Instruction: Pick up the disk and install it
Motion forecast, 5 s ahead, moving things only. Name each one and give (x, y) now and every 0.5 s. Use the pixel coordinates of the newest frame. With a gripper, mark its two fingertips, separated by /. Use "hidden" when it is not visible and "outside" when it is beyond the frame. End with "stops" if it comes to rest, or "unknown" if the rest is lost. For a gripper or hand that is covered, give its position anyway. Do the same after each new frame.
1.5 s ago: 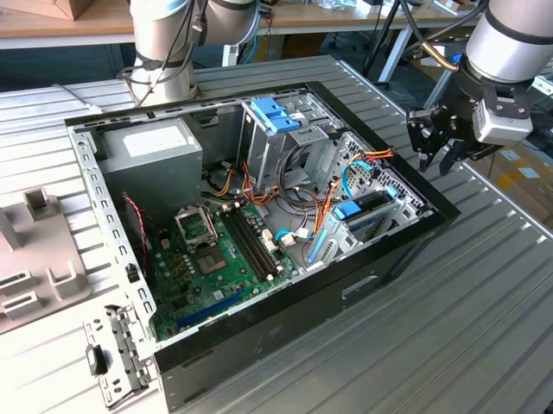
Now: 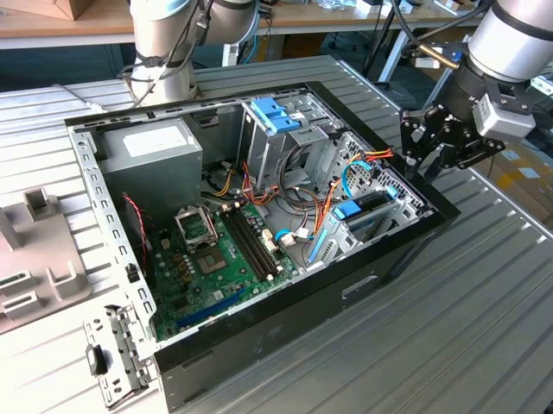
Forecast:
gripper: (411, 170)/(429, 173) (404, 163)/(422, 167) (394, 154)/(411, 157) (391, 151)/(408, 154) (387, 146)/(404, 150) (385, 145)/(402, 148) (385, 147)/(402, 149) (385, 148)/(401, 150) (388, 148)/(399, 150) stops

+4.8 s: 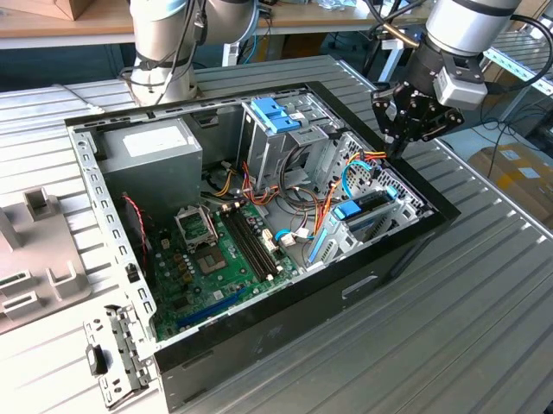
power cable with black connector: (366, 157) (366, 155) (366, 154) (366, 154) (366, 154) (365, 155) (360, 157) (356, 159) (352, 162) (347, 164) (347, 168)
blue SATA data cable: (347, 175) (347, 175) (347, 175) (347, 175) (347, 175) (347, 175) (347, 175) (345, 176) (342, 179) (340, 181) (340, 183)
gripper: (391, 149)/(396, 150) (391, 147)/(396, 148) (391, 146)/(396, 147) (391, 146)/(396, 147) (391, 146)/(396, 147) (390, 147)/(395, 148) (386, 149)/(391, 150) (382, 152)/(387, 153) (377, 155)/(381, 156) (371, 158)/(376, 158) (369, 161)/(374, 162)

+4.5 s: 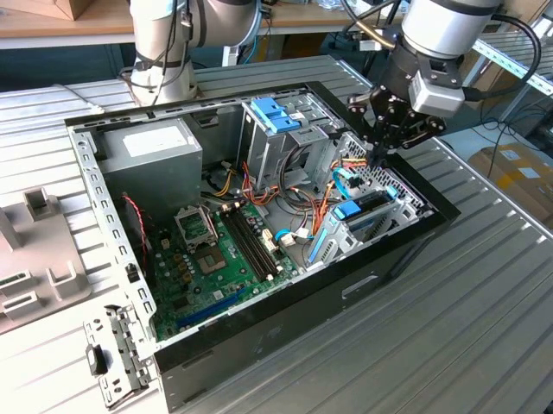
power cable with black connector: (347, 164) (347, 168) (347, 171) (347, 175) (347, 179) stops
gripper: (371, 158)/(376, 158) (369, 161)/(374, 162) (372, 167)/(378, 167) (374, 170)/(379, 171) (375, 174)/(380, 175) stops

